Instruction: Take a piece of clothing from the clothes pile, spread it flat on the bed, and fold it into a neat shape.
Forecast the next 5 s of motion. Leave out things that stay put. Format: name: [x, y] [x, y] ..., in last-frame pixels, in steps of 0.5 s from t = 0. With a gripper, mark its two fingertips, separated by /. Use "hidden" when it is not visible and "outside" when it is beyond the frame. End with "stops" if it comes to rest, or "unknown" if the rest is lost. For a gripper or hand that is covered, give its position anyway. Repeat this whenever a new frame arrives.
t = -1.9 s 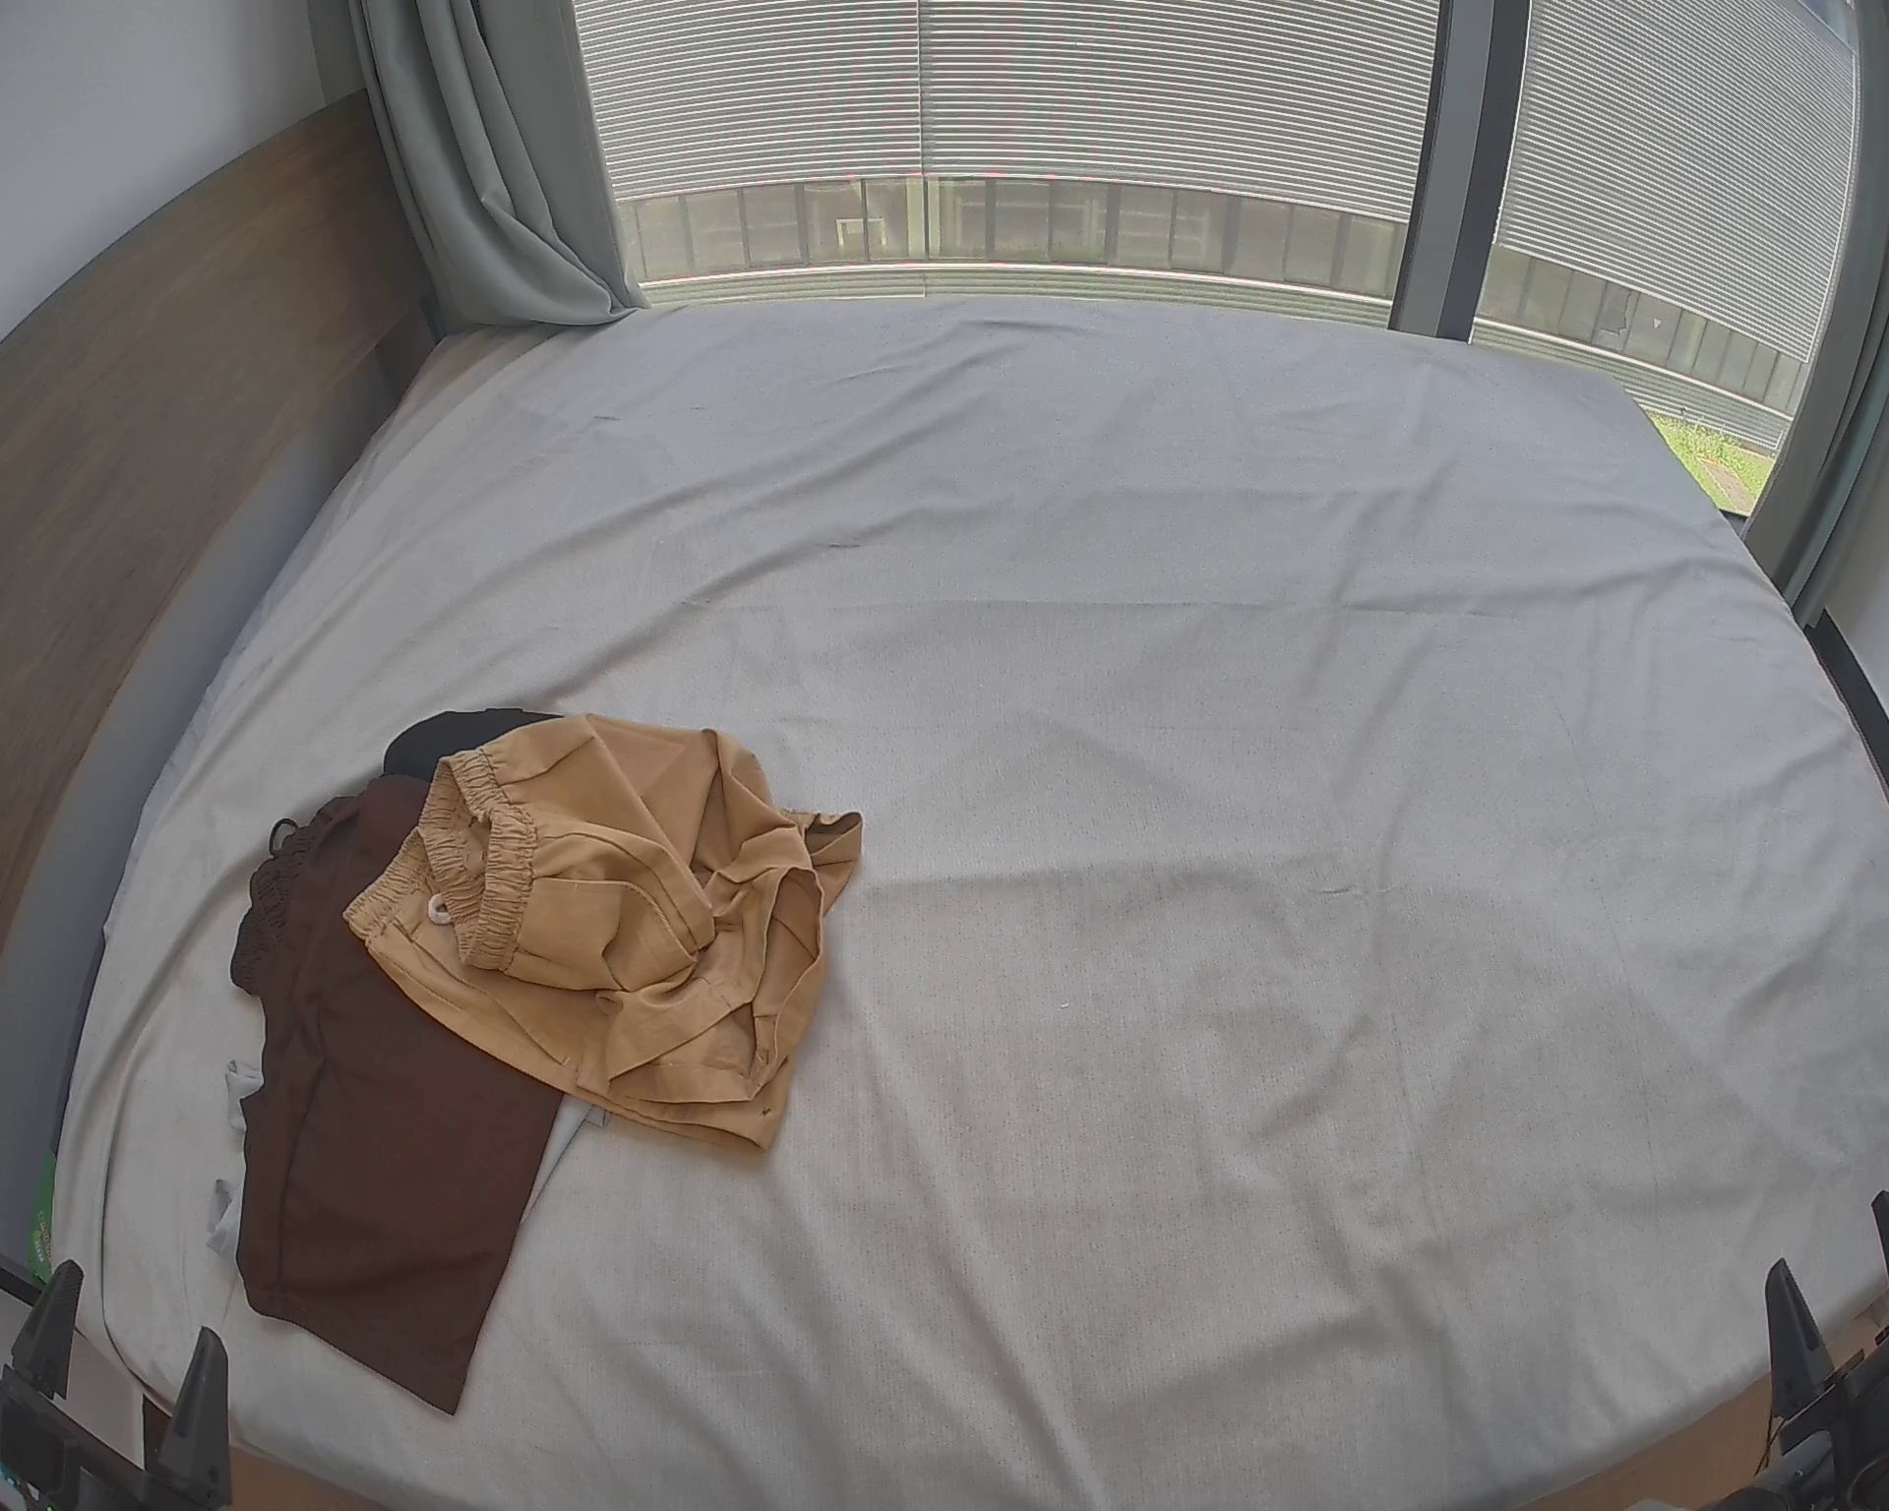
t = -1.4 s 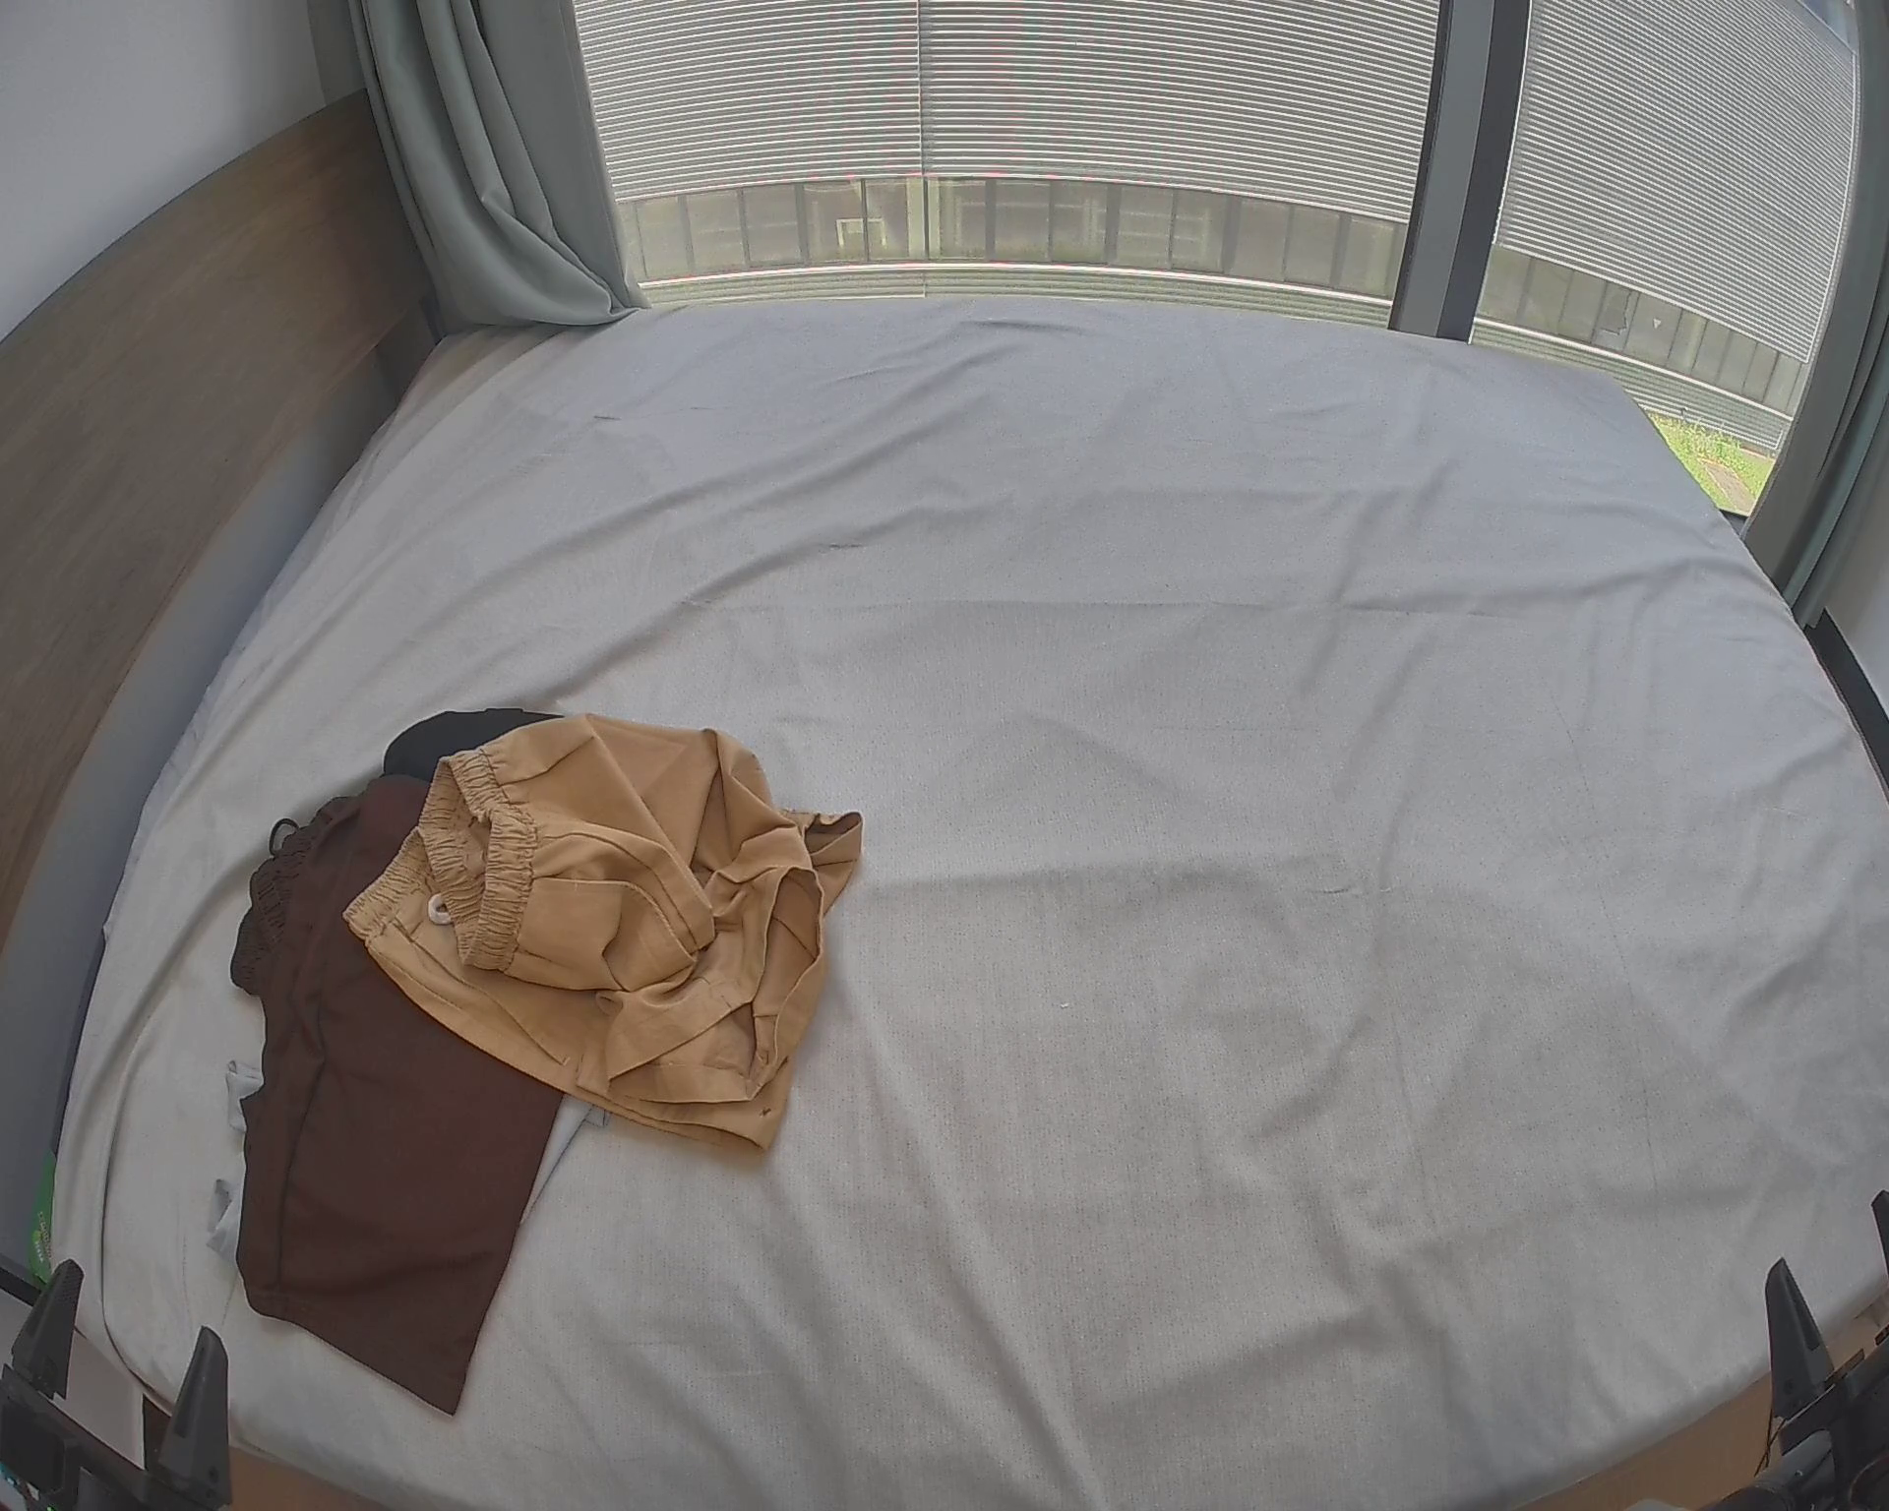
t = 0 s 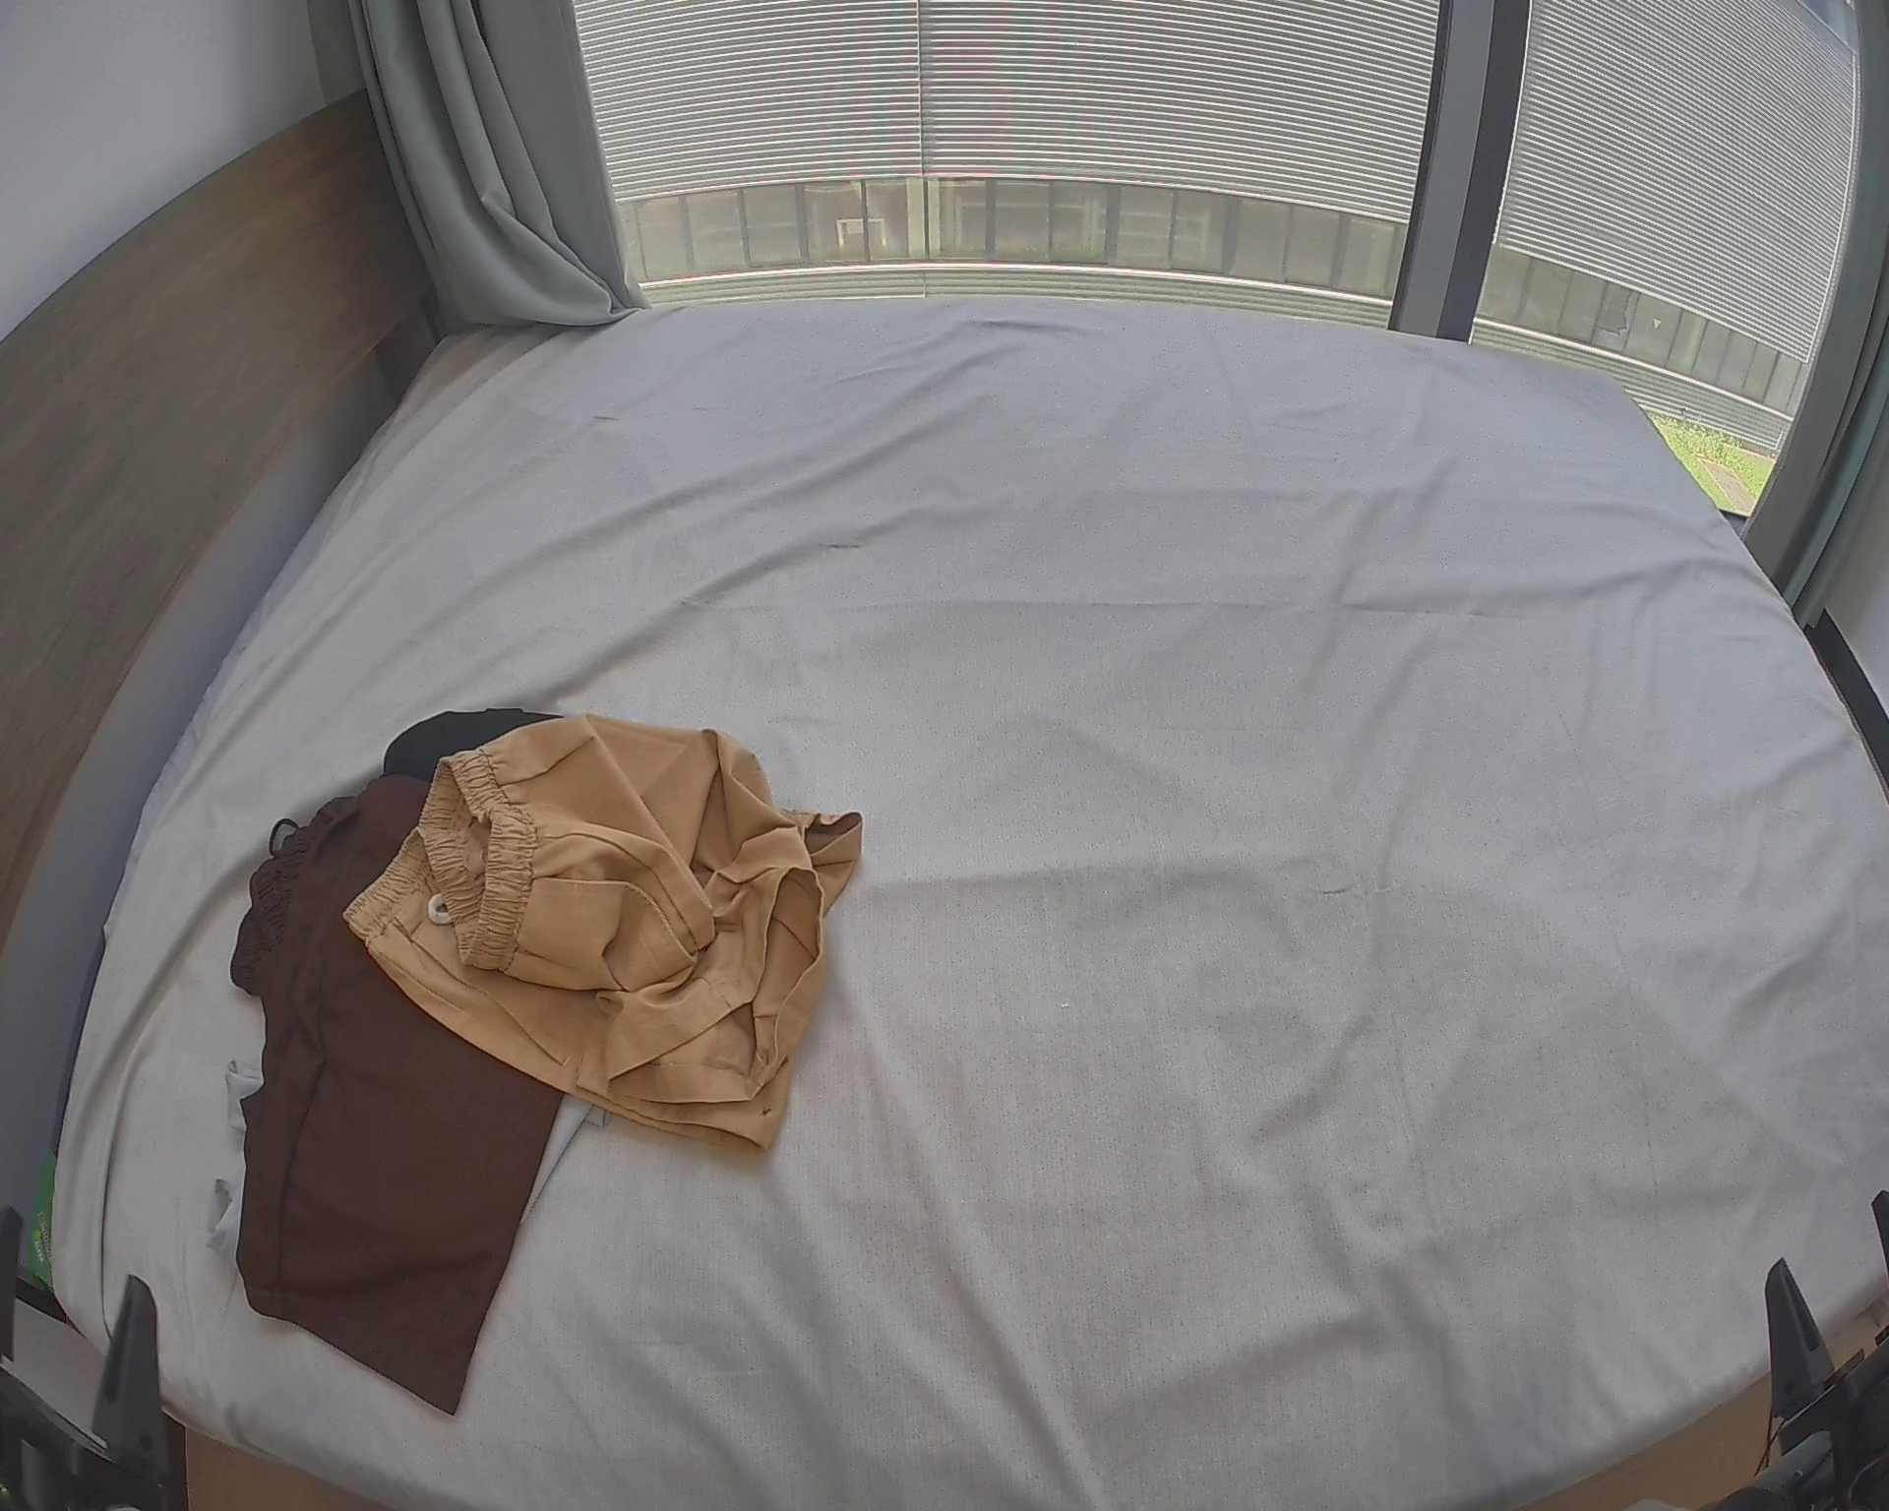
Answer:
robot's left gripper: [23, 1216]/[144, 1284] [31, 1114]/[136, 1175] [114, 1059]/[202, 1087] [217, 1016]/[294, 1054] [251, 933]/[321, 935] [300, 925]/[369, 919] [345, 901]/[418, 885] [395, 864]/[471, 849] [440, 867]/[519, 850] [479, 856]/[558, 840] [486, 842]/[565, 827]

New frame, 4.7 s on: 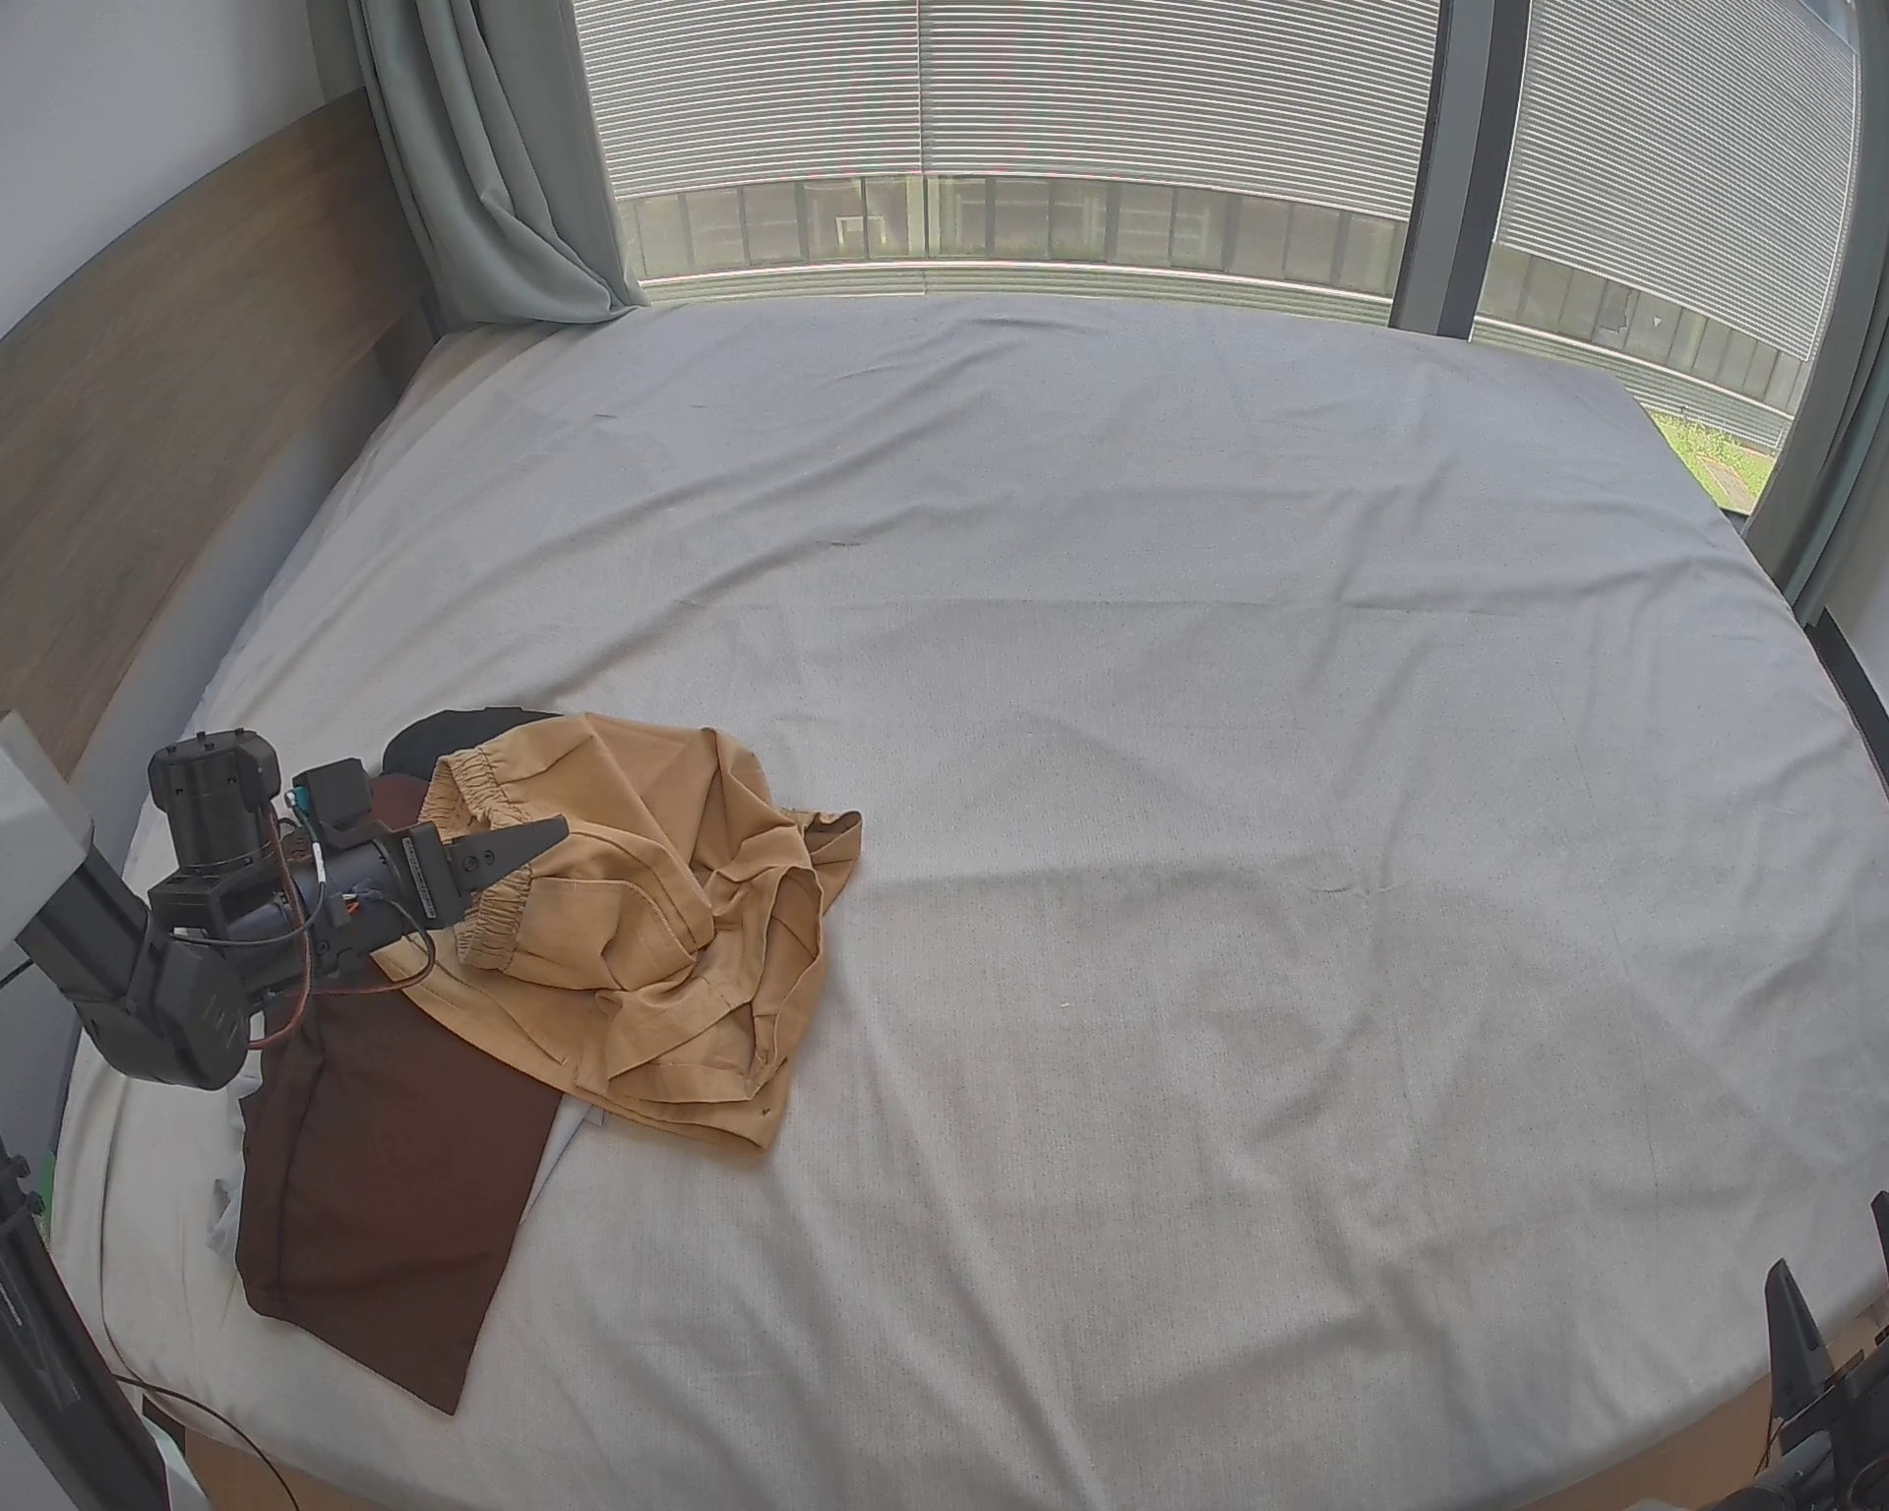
tan drawstring shorts: [623, 918] [623, 918] [623, 918] [623, 918] [624, 918] [627, 918] [630, 918] [641, 918] [661, 918] [685, 918] [708, 918]
robot's left gripper: [485, 847]/[563, 831] [499, 844]/[579, 830] [526, 860]/[605, 849] [544, 864]/[615, 854] [577, 885]/[582, 885] [562, 882]/[567, 881] [565, 820]/[569, 818] [584, 802]/[588, 799] [612, 761]/[617, 757] [675, 731]/[679, 726] [751, 706]/[756, 699]

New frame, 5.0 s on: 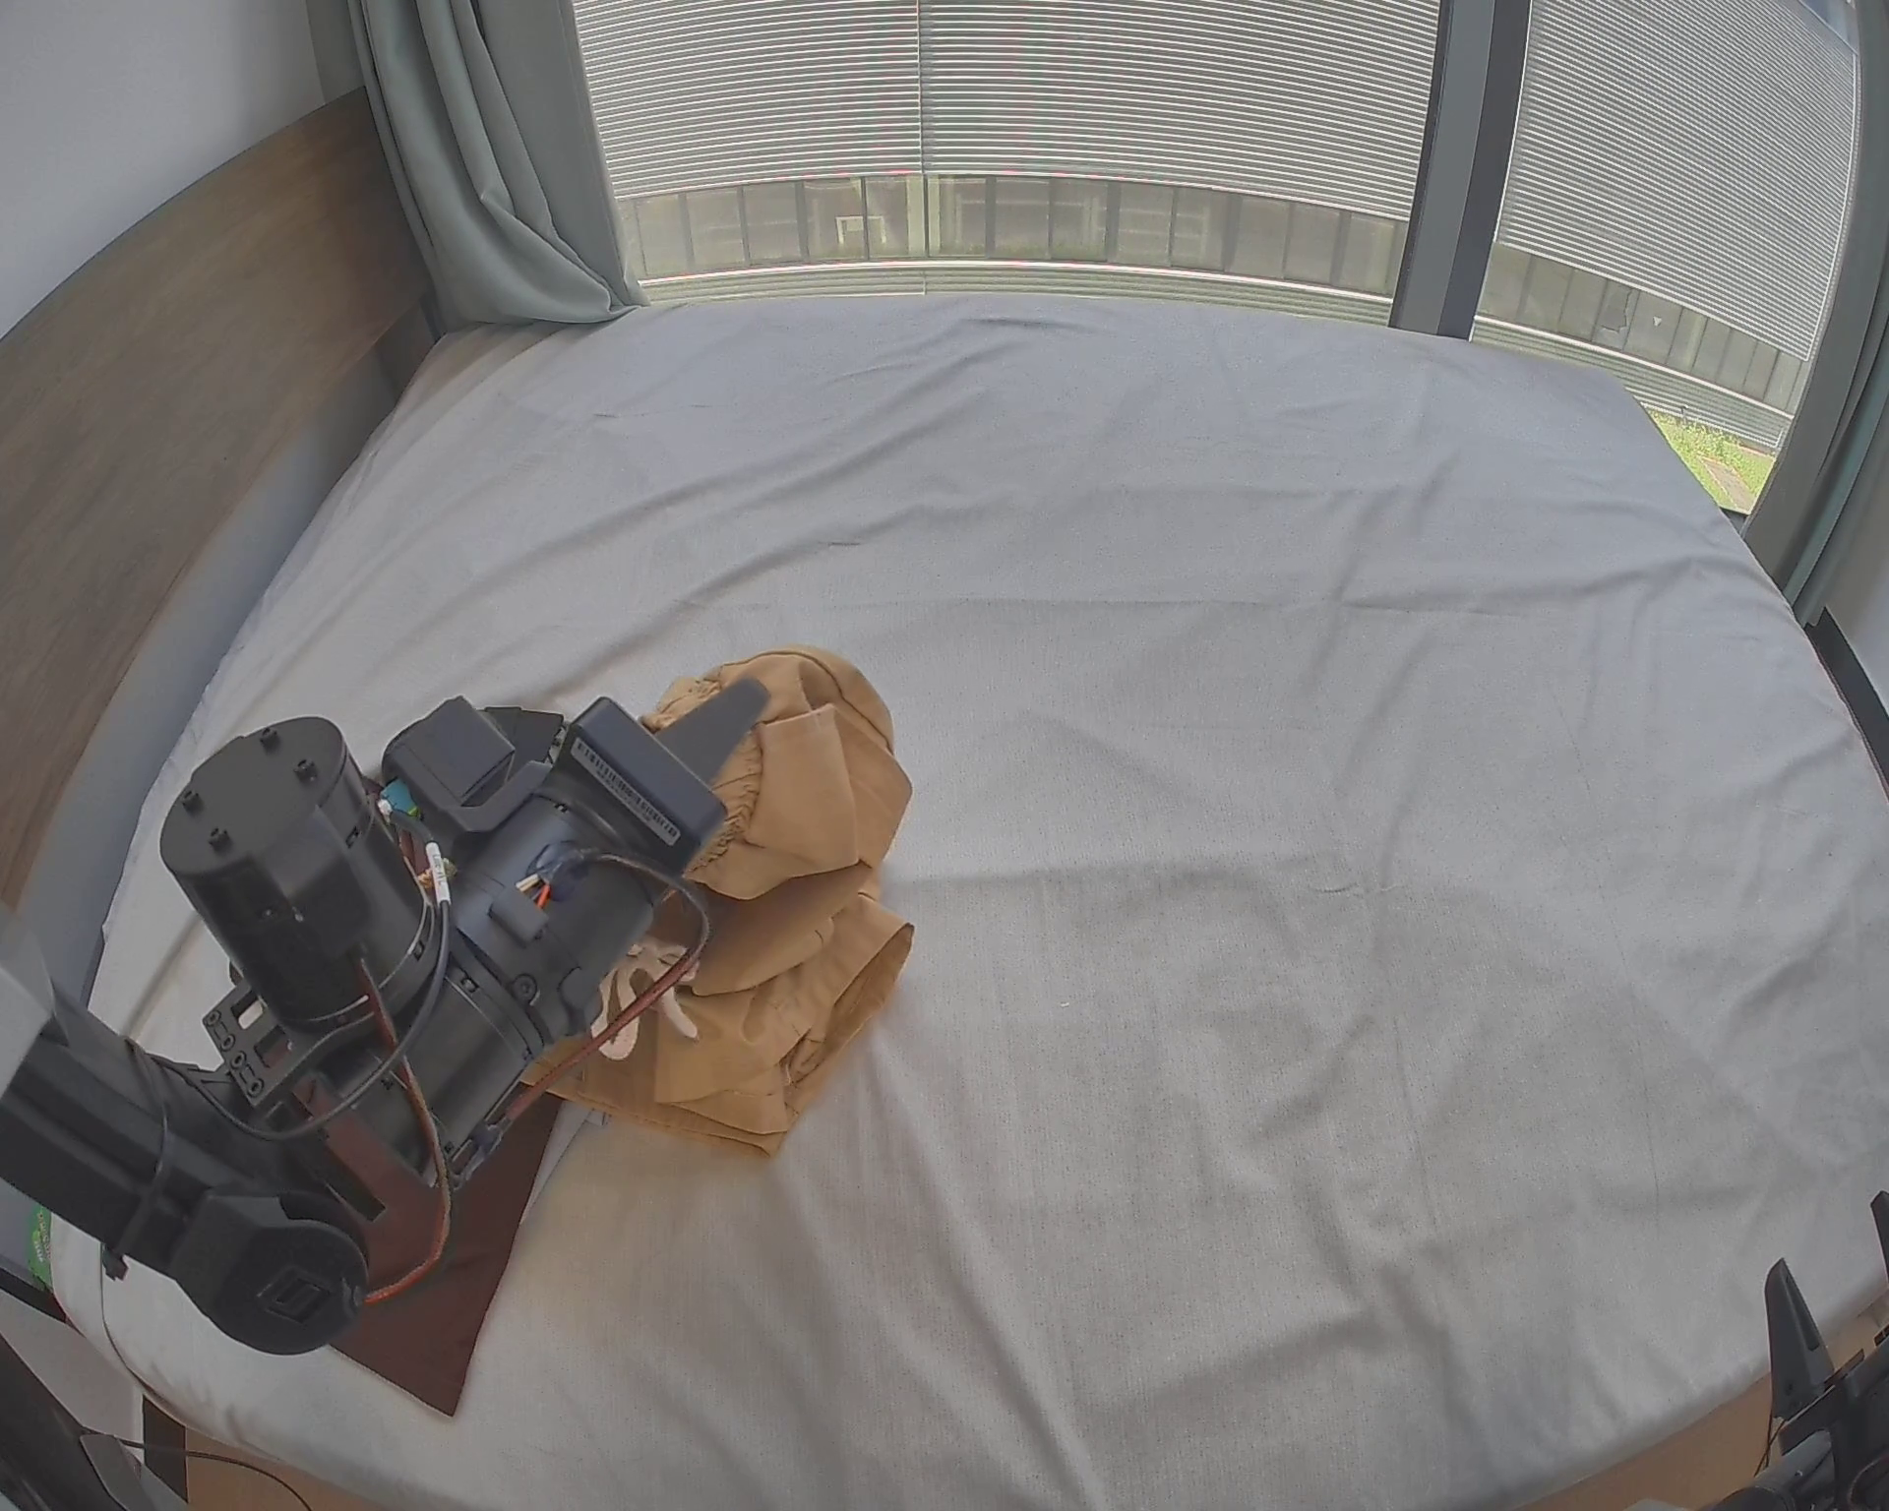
tan drawstring shorts: [708, 918] [808, 934] [906, 953] [969, 978] [1060, 1001] [1337, 1015] [1426, 924] [1139, 995] [1097, 1007] [1058, 1021] [1039, 1041]
robot's left gripper: [751, 706]/[756, 699] [867, 660]/[873, 651] [1054, 724]/[1061, 717] [1240, 824]/[1249, 819] [1405, 837]/[1414, 832] [1639, 523]/[1647, 513] [1448, 424]/[1455, 410] [1119, 631]/[1125, 623] [977, 701]/[982, 695] [809, 732]/[813, 726] [730, 816]/[735, 813]

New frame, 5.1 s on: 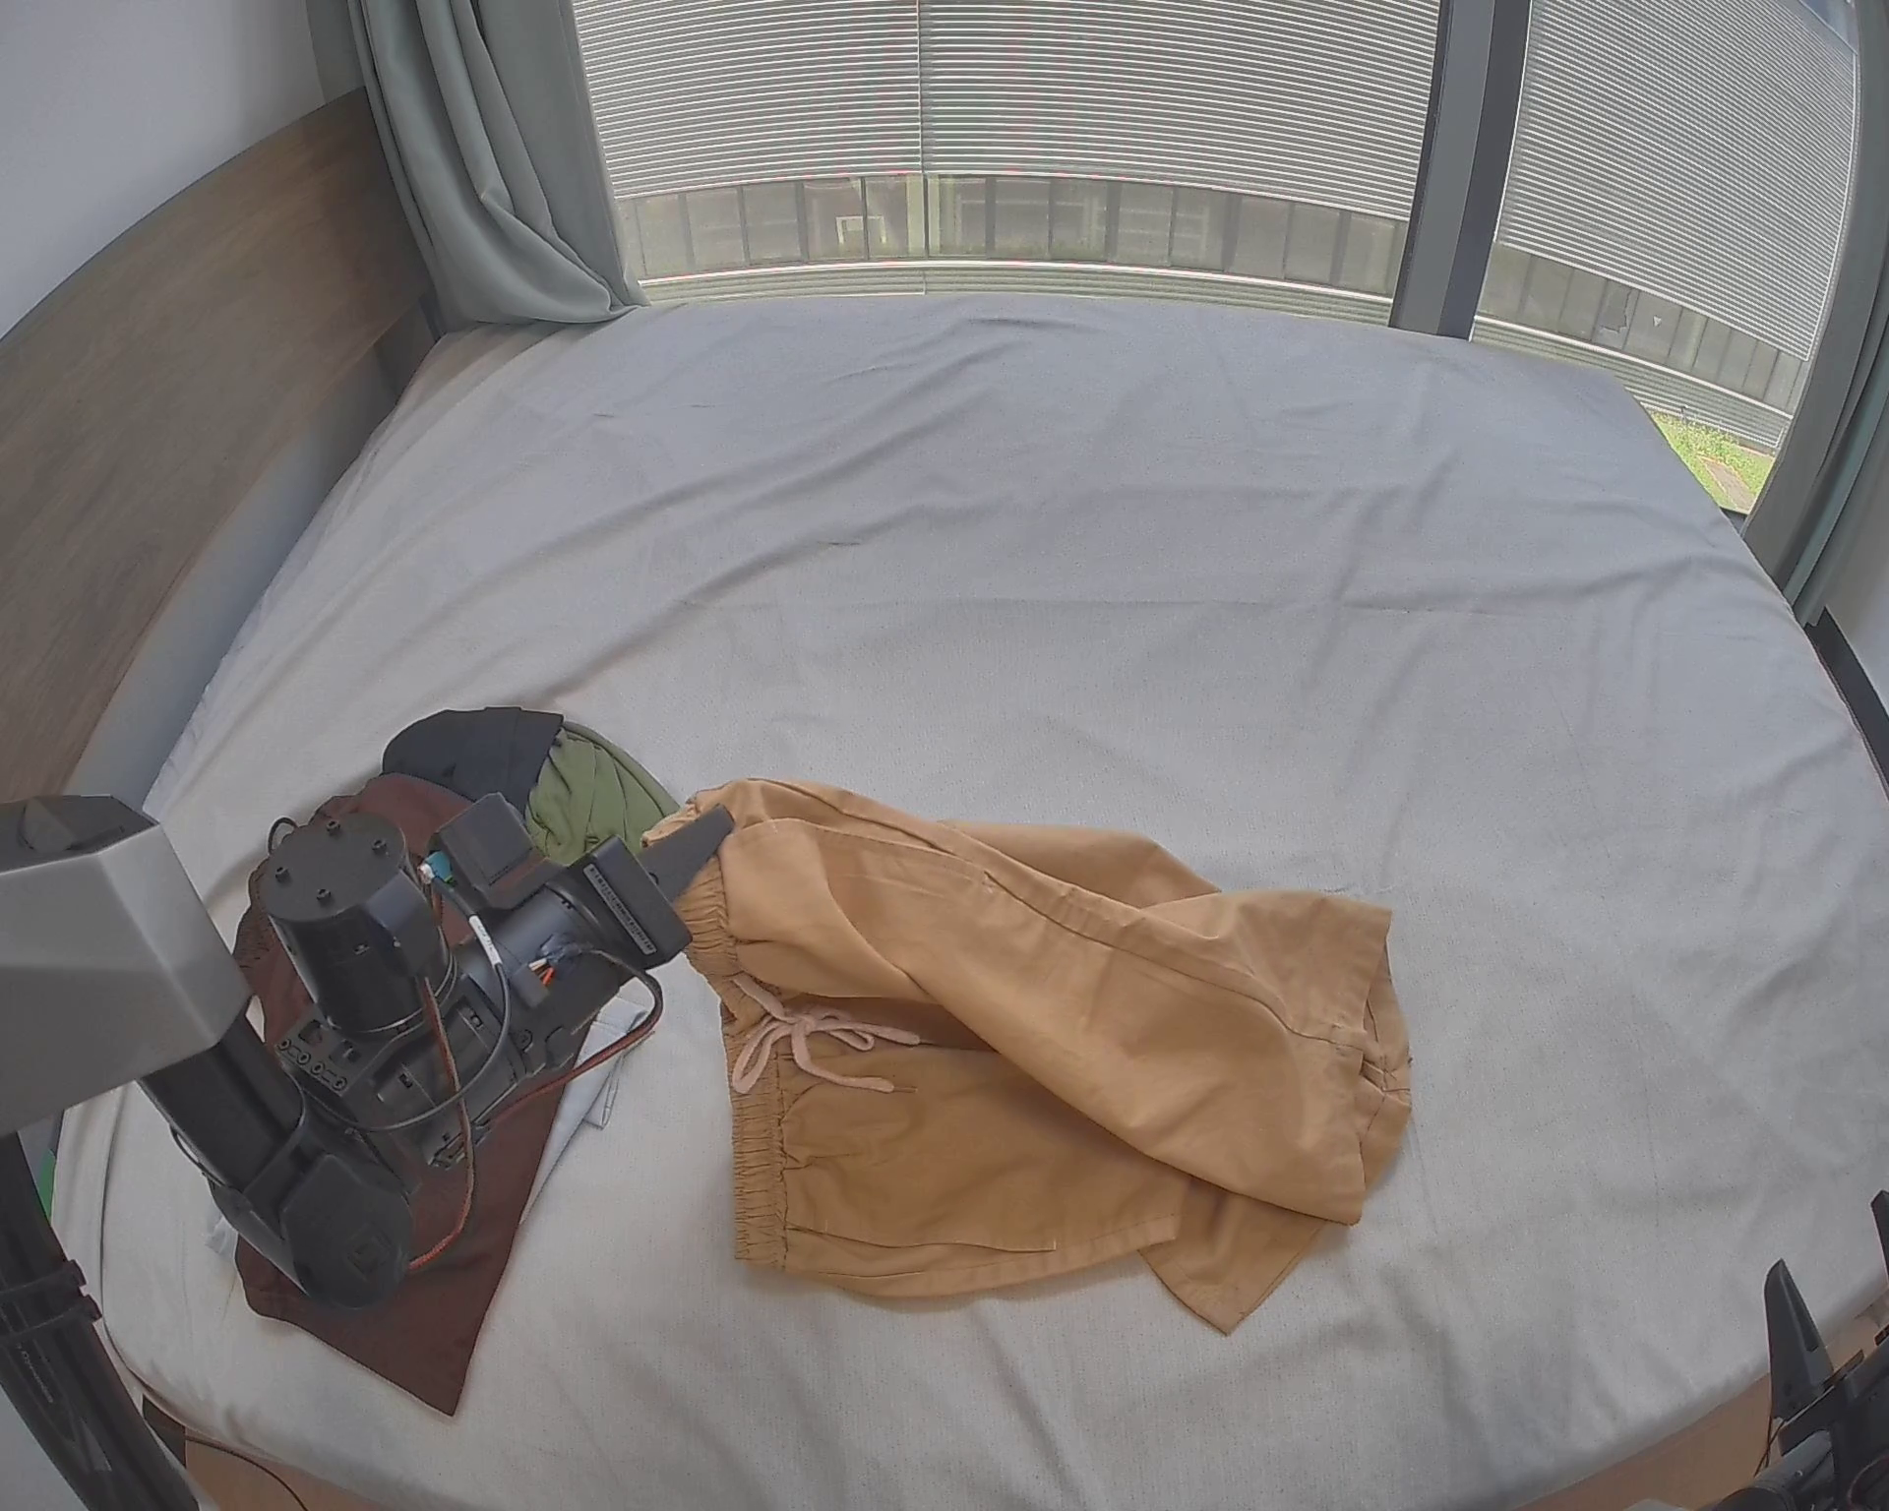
robot's left gripper: [719, 827]/[724, 824] [672, 855]/[677, 853] [664, 868]/[669, 866] [660, 875]/[665, 873] [665, 889]/[671, 887] [667, 887]/[673, 885] [668, 882]/[673, 880] [677, 890]/[682, 889] [683, 905]/[688, 904] [684, 906]/[690, 905] [691, 924]/[697, 923]
robot's right gripper: [1779, 1263]/[1878, 1196] [1779, 1263]/[1879, 1196] [1777, 1266]/[1879, 1194] [1776, 1267]/[1878, 1194] [1778, 1265]/[1880, 1192] outside [1780, 1000]/[1857, 946] [1631, 1072]/[1699, 989] [1505, 1067]/[1570, 971] [1425, 1067]/[1497, 1001] [1372, 1082]/[1445, 1030]

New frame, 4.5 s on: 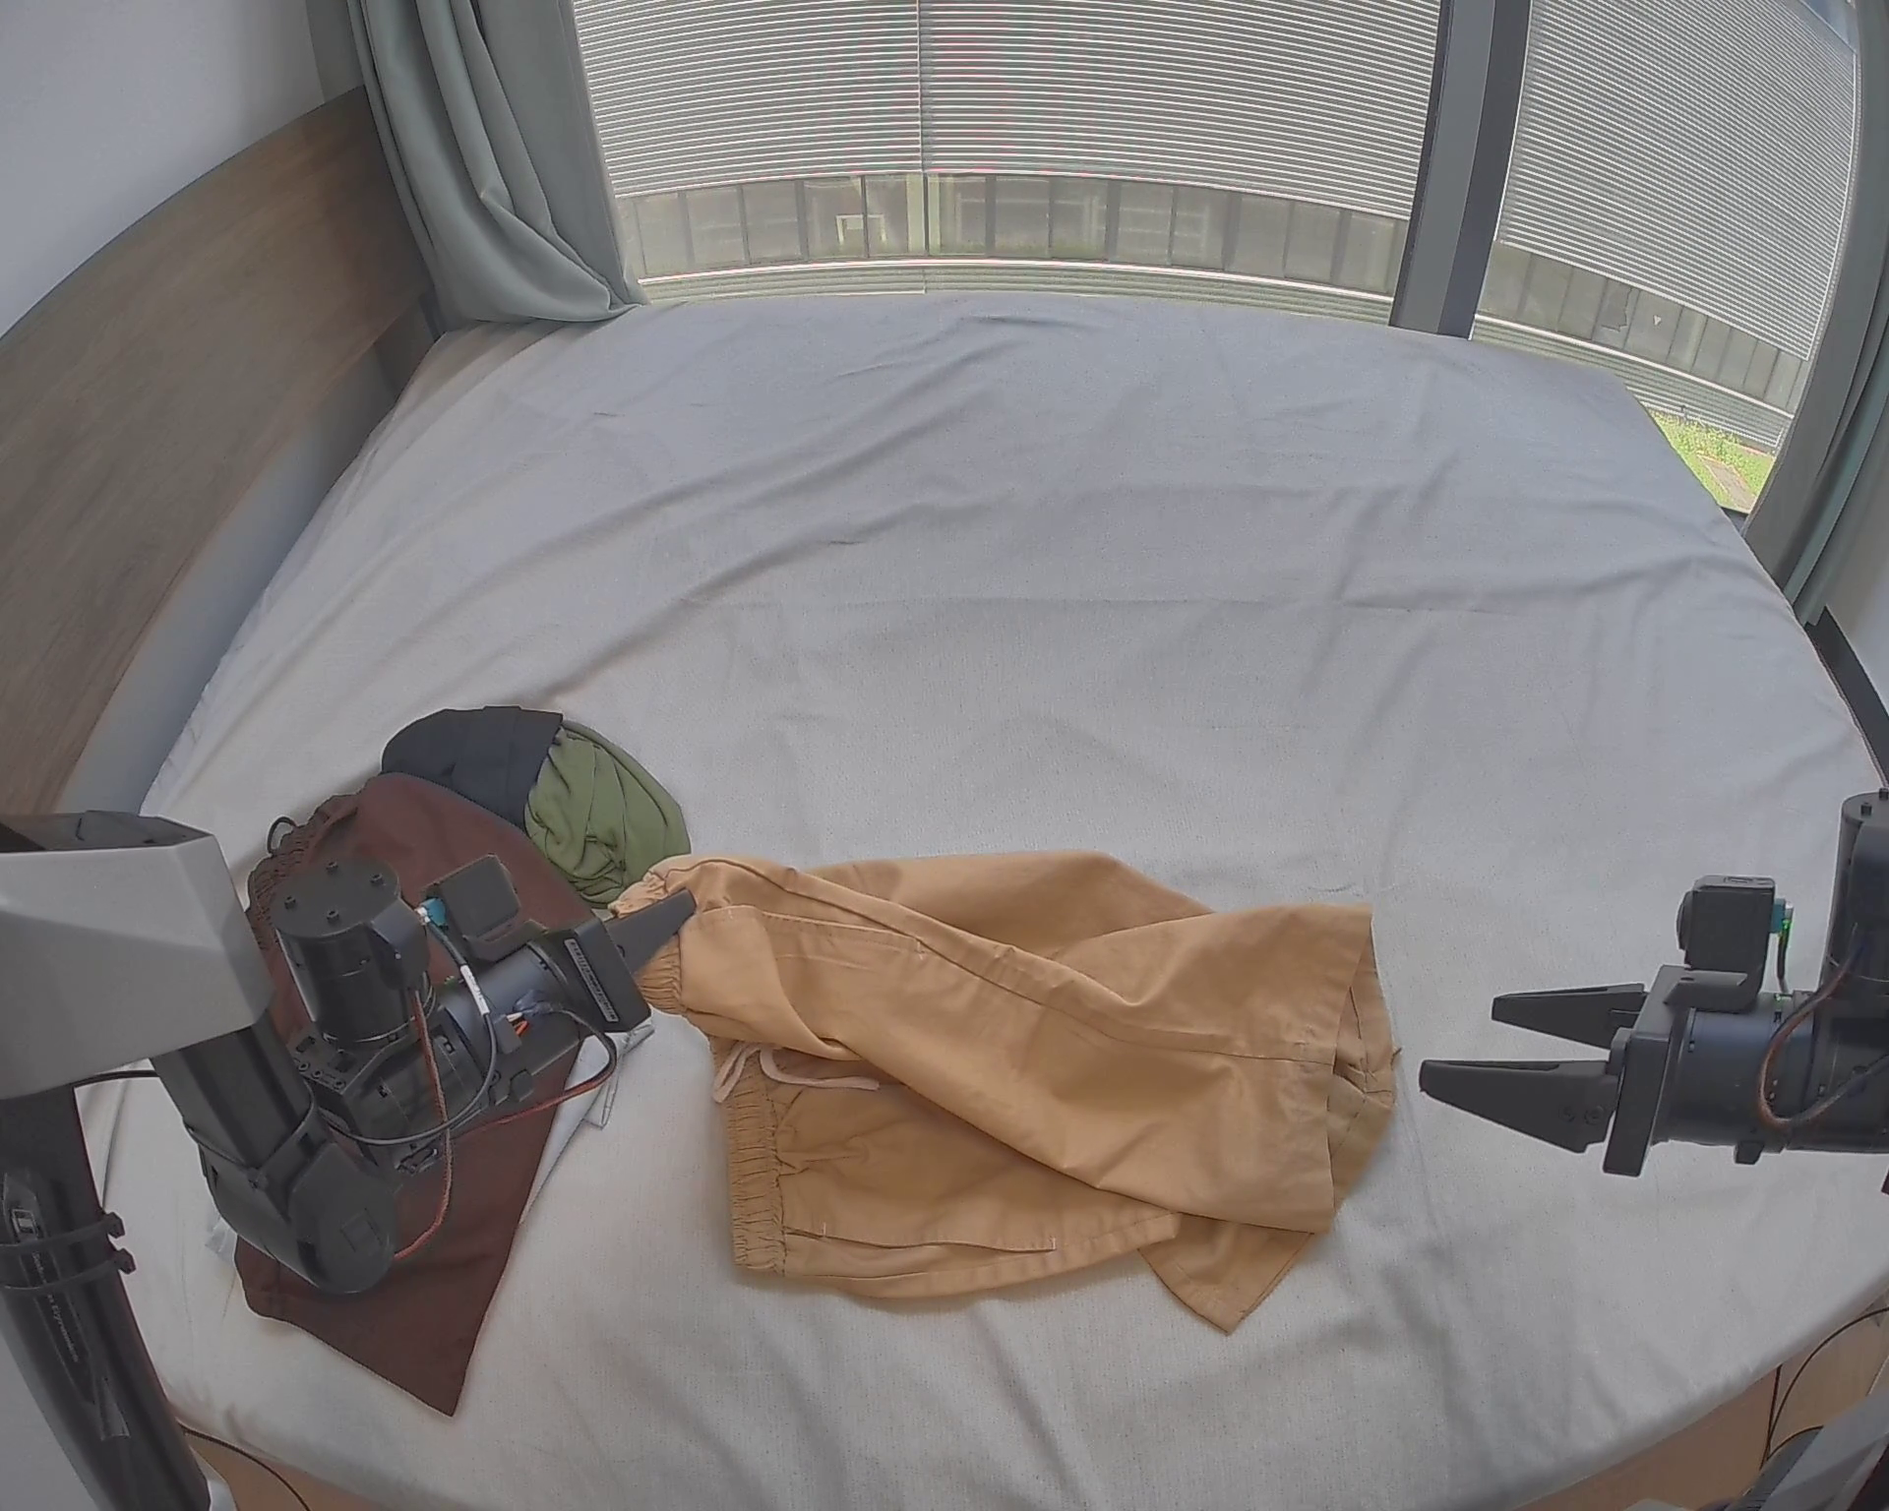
robot's right gripper: [1425, 1067]/[1497, 1001] [1372, 1082]/[1445, 1030] [1339, 1095]/[1413, 1058] [1306, 1112]/[1384, 1082] [1281, 1082]/[1359, 1062] [1275, 1080]/[1353, 1067] [1256, 1094]/[1335, 1083] [1236, 1069]/[1311, 1065] [1218, 1062]/[1290, 1057] [1234, 1051]/[1261, 1051] [1251, 1045]/[1254, 1045]

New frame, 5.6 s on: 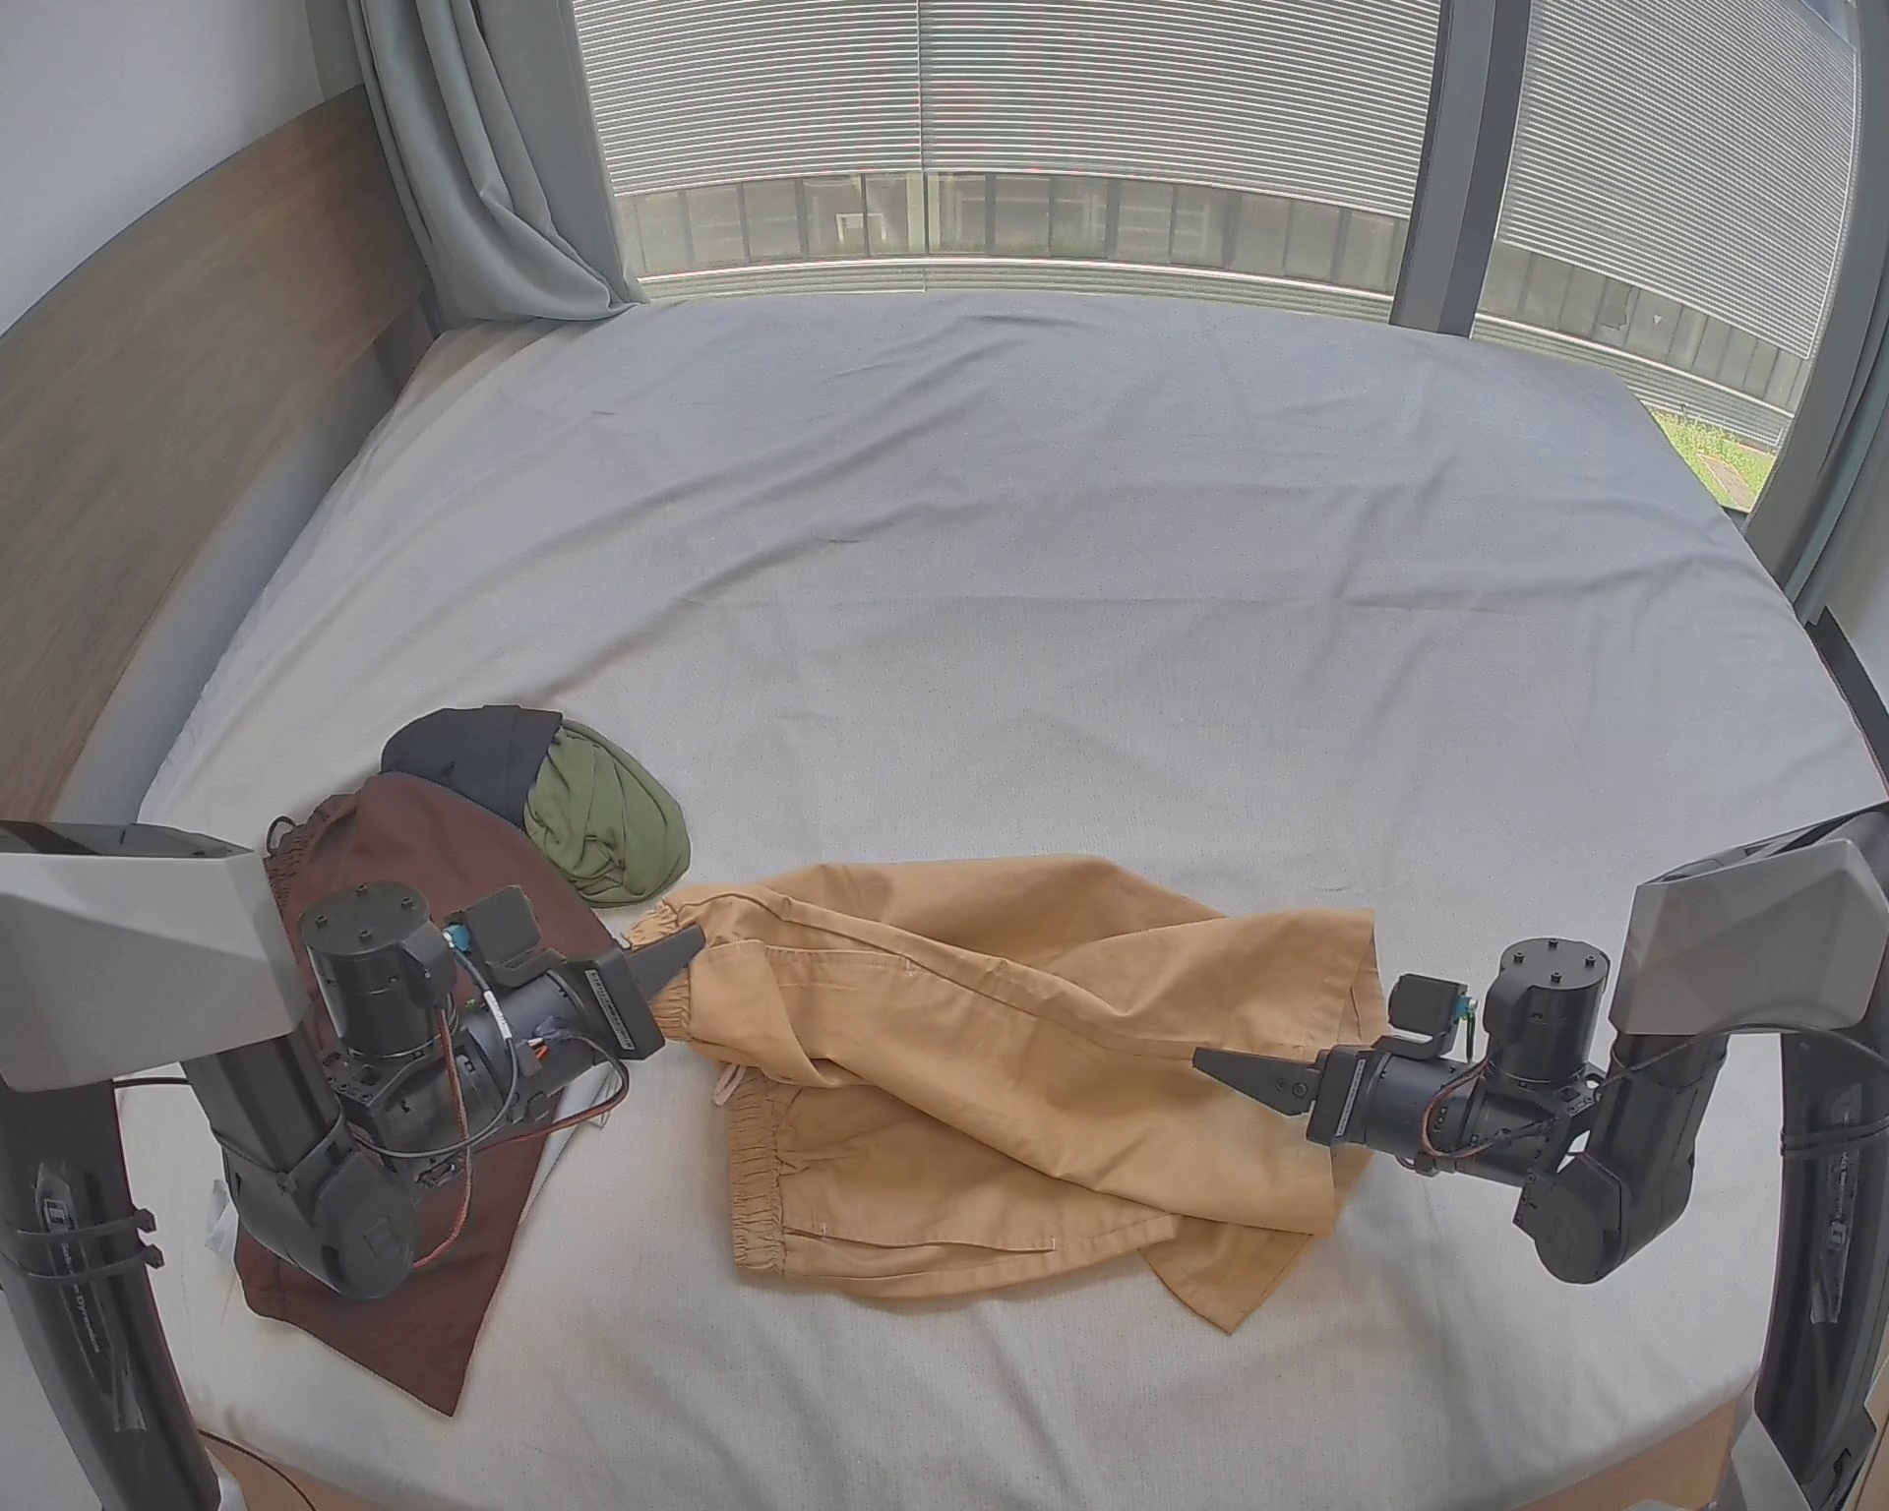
tan drawstring shorts: [1021, 1068] [1021, 1066] [1018, 1058] [1007, 1045] [995, 1030] [987, 1016] [991, 1005] [994, 994] [999, 983] [1005, 970] [1011, 956]
robot's left gripper: [695, 940]/[700, 939] [695, 936]/[700, 935] [674, 888]/[680, 887] [657, 838]/[662, 837] [632, 811]/[636, 811] [591, 777]/[596, 777] [593, 771]/[597, 771] [595, 764]/[600, 764] stops
robot's right gripper: [1200, 1050]/[1269, 1050] [1233, 1049]/[1236, 1049] [1246, 1005]/[1249, 1004] [1258, 944]/[1261, 943] [1270, 897]/[1273, 896] [1277, 864]/[1280, 864] [1296, 826]/[1298, 826] [1326, 774]/[1329, 775] [1346, 747]/[1348, 748] [1368, 722]/[1371, 723] [1395, 694]/[1398, 695]

